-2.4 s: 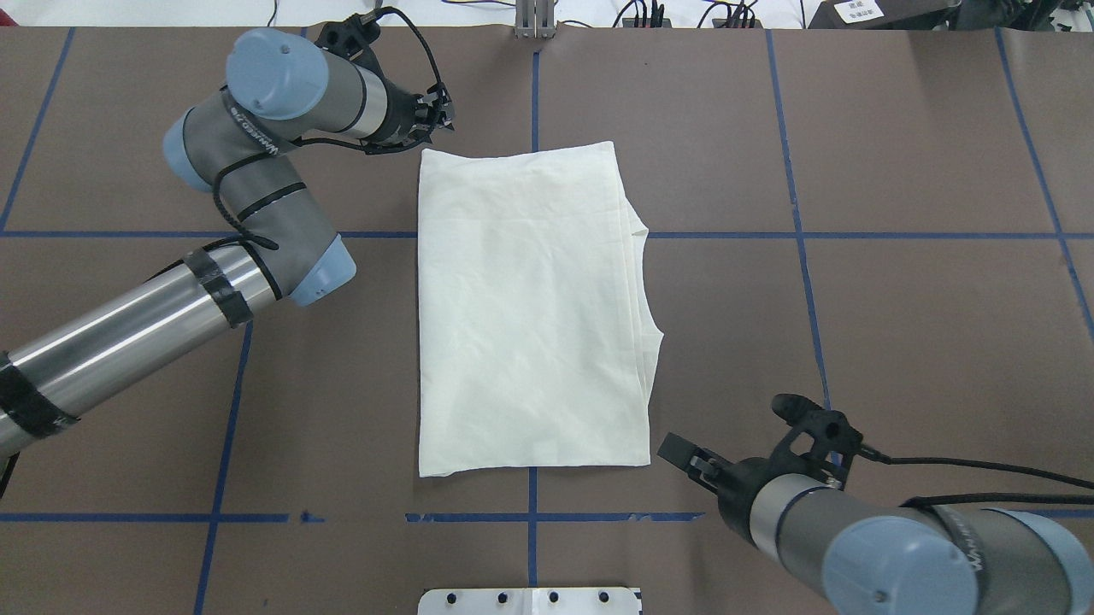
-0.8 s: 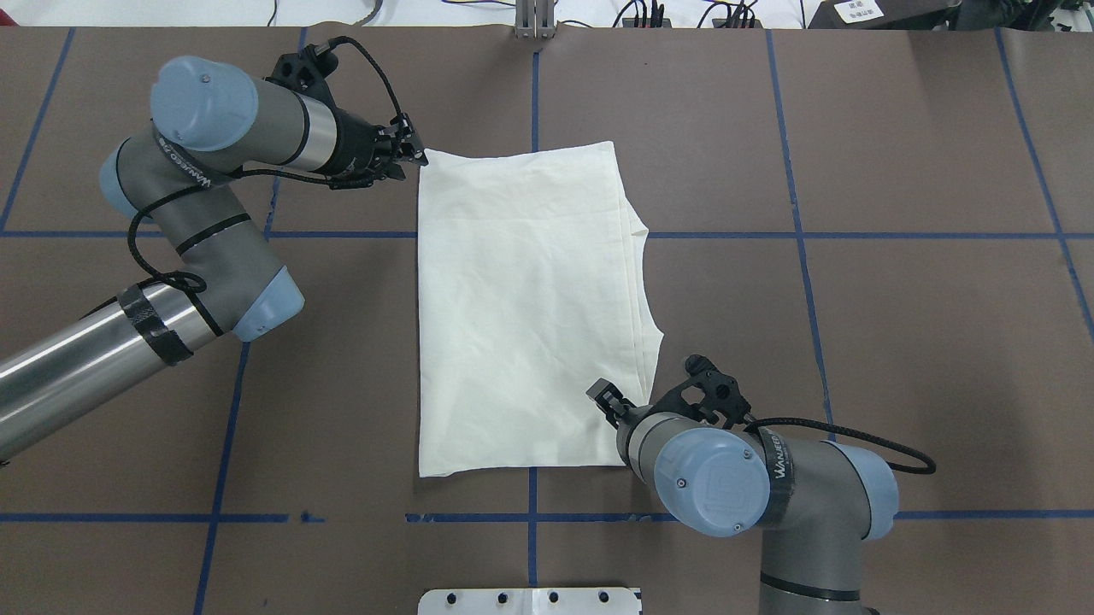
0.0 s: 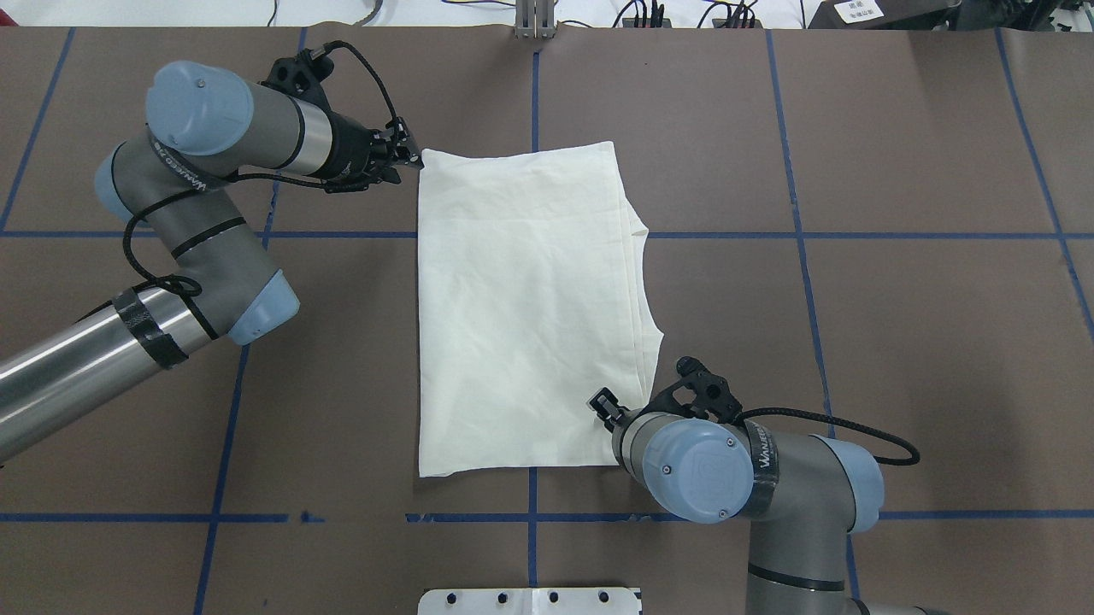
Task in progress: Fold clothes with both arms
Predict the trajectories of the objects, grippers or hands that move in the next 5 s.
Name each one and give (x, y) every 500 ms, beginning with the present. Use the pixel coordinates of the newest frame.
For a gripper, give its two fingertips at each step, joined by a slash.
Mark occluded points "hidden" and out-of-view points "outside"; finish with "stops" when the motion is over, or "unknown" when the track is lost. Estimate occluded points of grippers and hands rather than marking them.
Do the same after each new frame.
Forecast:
white shirt: (533, 309) (533, 309) (533, 309) (533, 309) (535, 319) (538, 329) (538, 331) (538, 331) (538, 331) (540, 337) (544, 345)
robot's left gripper: (401, 176)/(423, 162) (402, 175)/(423, 162) (399, 178)/(421, 164) (397, 183)/(418, 168) (409, 222)/(429, 204) (422, 359)/(445, 334) (419, 449)/(447, 422) (416, 488)/(445, 461) (416, 500)/(444, 474) (428, 490)/(433, 485) (436, 492)/(438, 491)
robot's right gripper: (603, 410)/(643, 451) (614, 427)/(628, 442) (608, 421)/(609, 422) (602, 413)/(604, 415) (615, 434)/(616, 435) (621, 456)/(622, 457) (621, 458)/(622, 459) (619, 458)/(621, 459) (617, 458)/(619, 459) (617, 458)/(618, 459) (625, 463)/(626, 464)

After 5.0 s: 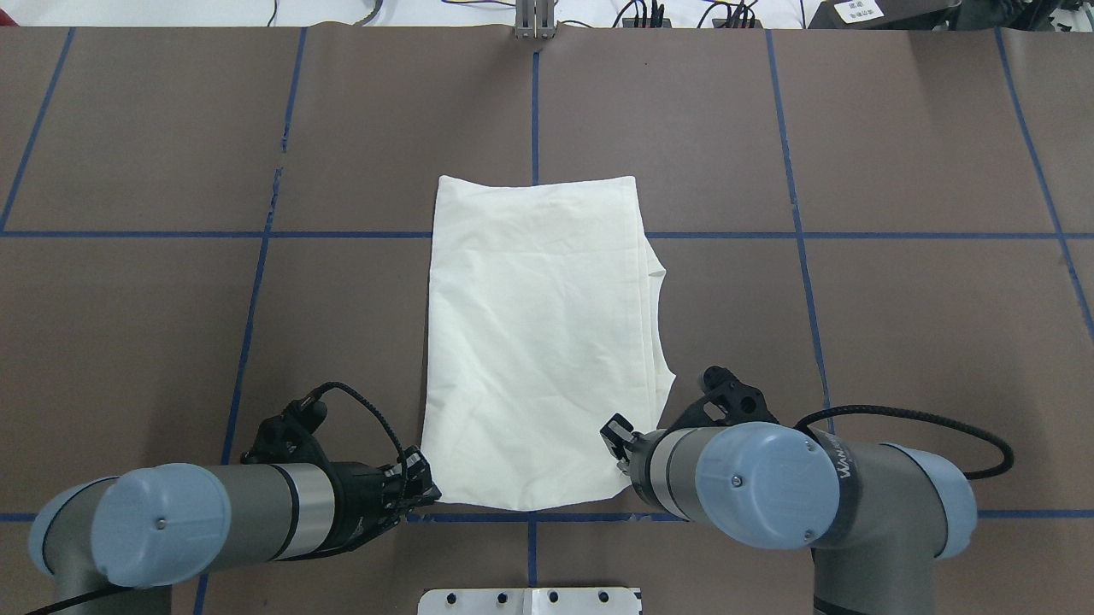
white shirt: (544, 345) (545, 333) (546, 321) (547, 308) (548, 297) (548, 287) (547, 279) (547, 274) stops
robot's left gripper: (437, 492)/(438, 491) (450, 461)/(451, 459) (450, 378)/(452, 377) (445, 342)/(446, 341) (446, 311)/(448, 310) (440, 262)/(441, 261) (445, 230)/(446, 229) (442, 204)/(444, 203) (420, 141)/(441, 126) (406, 148)/(425, 133) (413, 184)/(413, 184)
robot's right gripper: (626, 463)/(627, 464) (651, 430)/(653, 431) (644, 342)/(645, 344) (629, 299)/(630, 301) (619, 282)/(620, 284) (614, 245)/(615, 247) (609, 222)/(610, 223) (614, 219)/(615, 220) (614, 171)/(639, 196) (590, 161)/(636, 203) (585, 212)/(603, 228)

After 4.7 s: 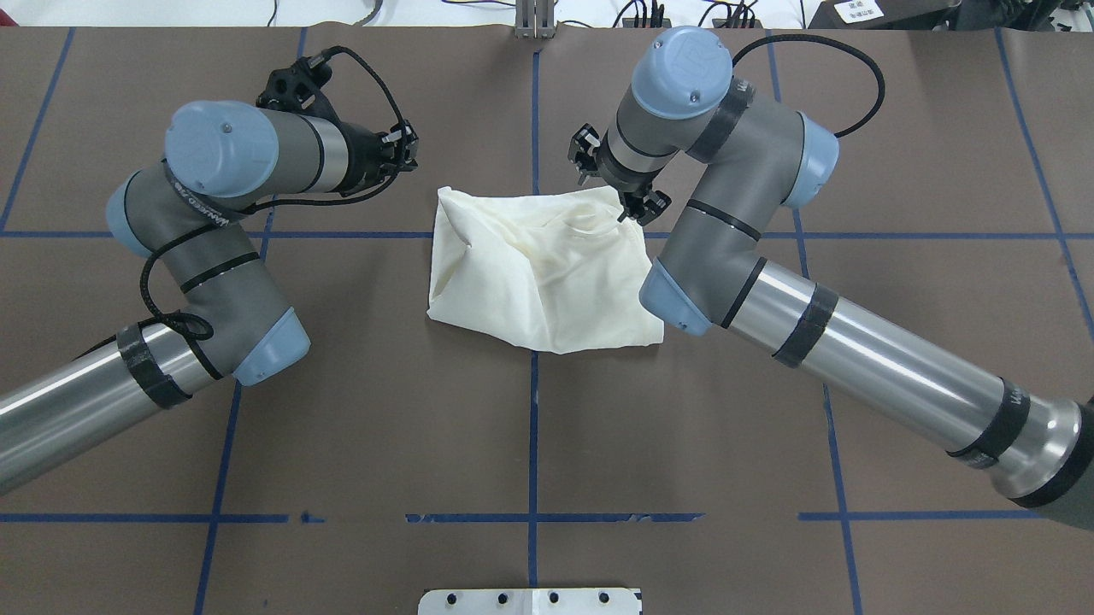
white shirt: (545, 268) (545, 270) (545, 270) (544, 274) (542, 278) (541, 280) (544, 279) (547, 277) (549, 277) (534, 274) (501, 280)
robot's left gripper: (409, 166)/(418, 159) (419, 202)/(420, 202) (452, 262)/(452, 262) (463, 296)/(463, 296) (463, 336)/(464, 336) (442, 355)/(442, 355) (429, 371)/(430, 370) (479, 354)/(480, 354) (488, 337)/(489, 337) (444, 303)/(444, 303) (397, 307)/(397, 307)
robot's right gripper: (583, 182)/(623, 218) (591, 225)/(594, 228) (590, 226)/(590, 226) (589, 225)/(589, 225) (590, 226)/(590, 226) (589, 225)/(589, 225) (594, 215)/(594, 215) (657, 195)/(664, 202) (669, 177)/(705, 215) (670, 173)/(714, 219) (670, 174)/(715, 220)

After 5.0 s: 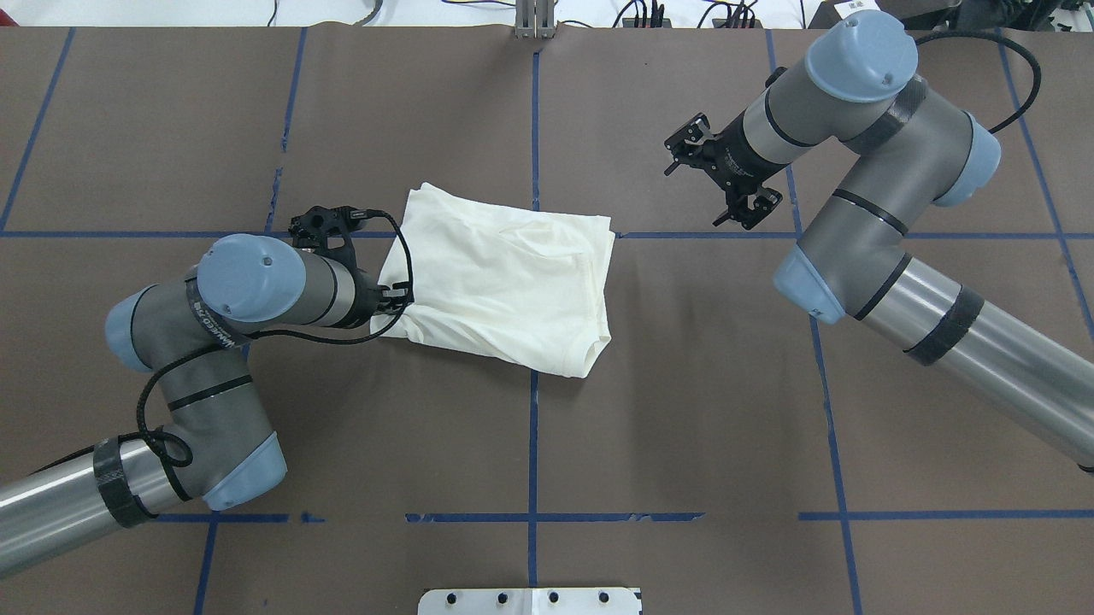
robot's left gripper: (396, 307)/(396, 307) (388, 300)/(388, 300) (309, 269)/(309, 269) (99, 187)/(99, 187) outside outside outside outside outside stops
robot's right gripper: (670, 174)/(715, 220) (669, 174)/(714, 219) (731, 162)/(778, 205) (907, 157)/(966, 183) (1086, 150)/outside outside outside outside outside outside outside

